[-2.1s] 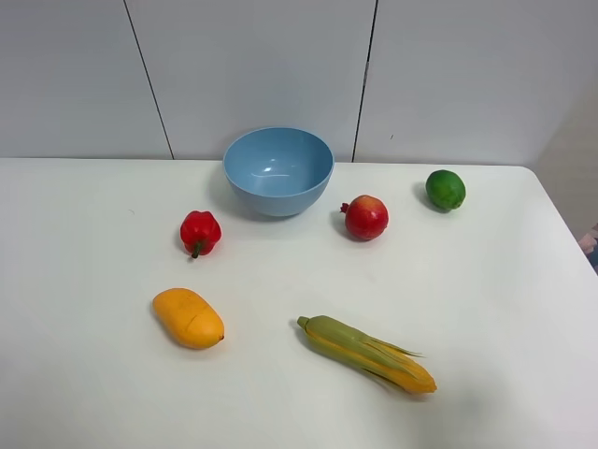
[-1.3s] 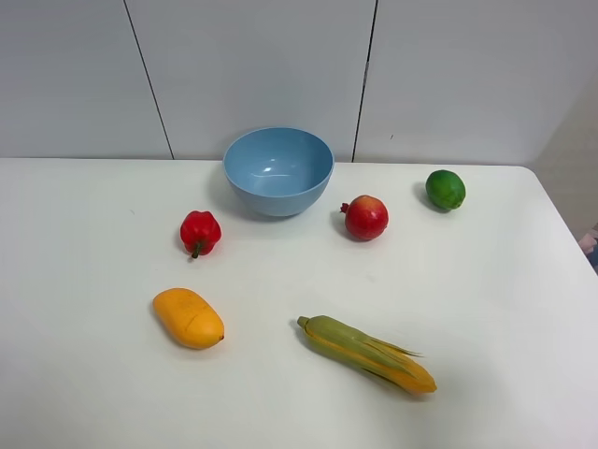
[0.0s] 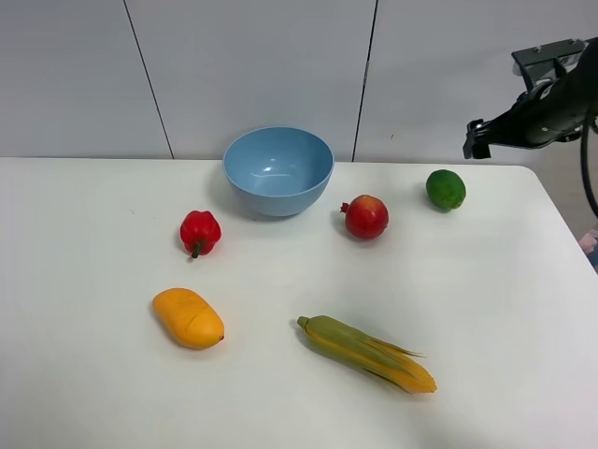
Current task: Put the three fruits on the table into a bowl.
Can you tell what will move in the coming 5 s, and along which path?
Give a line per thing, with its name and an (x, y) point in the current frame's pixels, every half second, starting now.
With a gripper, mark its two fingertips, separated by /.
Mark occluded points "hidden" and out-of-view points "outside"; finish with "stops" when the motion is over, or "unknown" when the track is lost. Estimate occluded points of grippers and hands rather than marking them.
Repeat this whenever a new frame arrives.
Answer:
green lime: (446, 190) (445, 190) (443, 188) (406, 127) (318, 130) (258, 168) (284, 178) (294, 181) (289, 179) (289, 181) (292, 183)
right gripper: (480, 157)/(467, 157) (441, 184)/(435, 180) (425, 193)/(443, 183) (387, 129)/(407, 122) (311, 122)/(319, 117) (262, 145)/(249, 142) outside outside outside outside outside

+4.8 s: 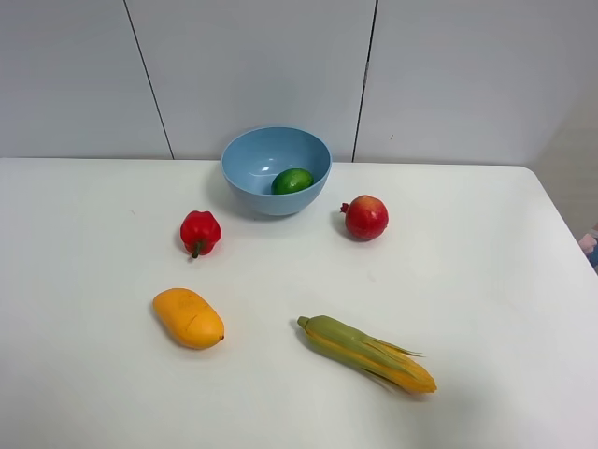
left gripper: outside outside outside (79, 219)/(5, 238) (124, 240)/(52, 259) (189, 270)/(123, 294) (206, 285)/(144, 313) (206, 281)/(143, 307) (210, 276)/(144, 290) (228, 278)/(158, 290) (231, 289)/(163, 303)

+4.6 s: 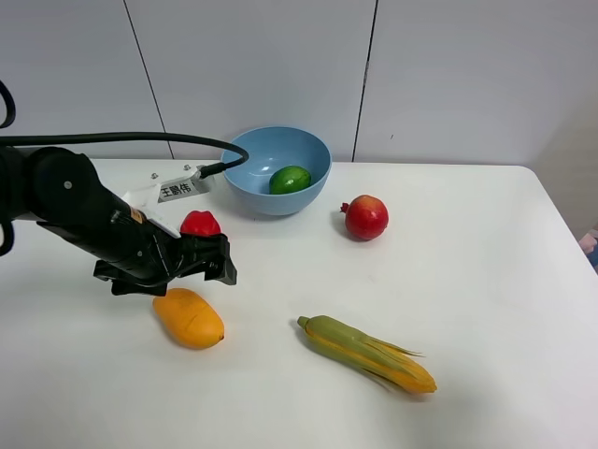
yellow-orange mango: (188, 318) (188, 318) (188, 318) (187, 315) (185, 302) (201, 168) (230, 143) (252, 164) (260, 176) stops
left gripper: (235, 280)/(164, 292) (230, 292)/(162, 308) (225, 304)/(159, 323) (220, 312)/(158, 332) (215, 298)/(161, 314) (229, 162)/(178, 172) (256, 138)/(210, 142) (281, 129)/(227, 131) outside (92, 16)/(39, 2) outside

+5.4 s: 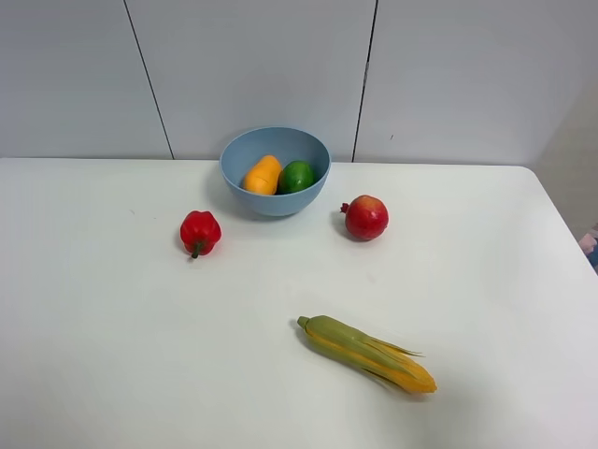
red pomegranate: (365, 217) (365, 217) (365, 217) (365, 217) (365, 217) (365, 217) (365, 217) (364, 219) (366, 203) (332, 138) (280, 165)
right gripper: outside outside outside outside (526, 204)/(481, 187) (432, 180)/(403, 172) (378, 215)/(361, 211) (357, 229)/(362, 220) (347, 214)/(370, 201) (311, 145)/(335, 135) (264, 159)/(281, 154)

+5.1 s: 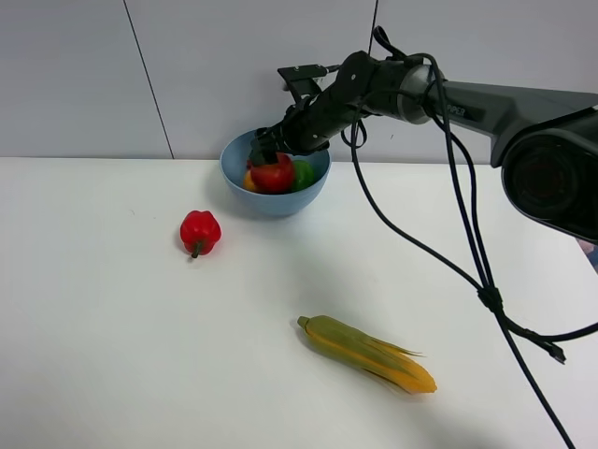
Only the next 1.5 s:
red pomegranate: (272, 173) (272, 178) (271, 183) (271, 188)

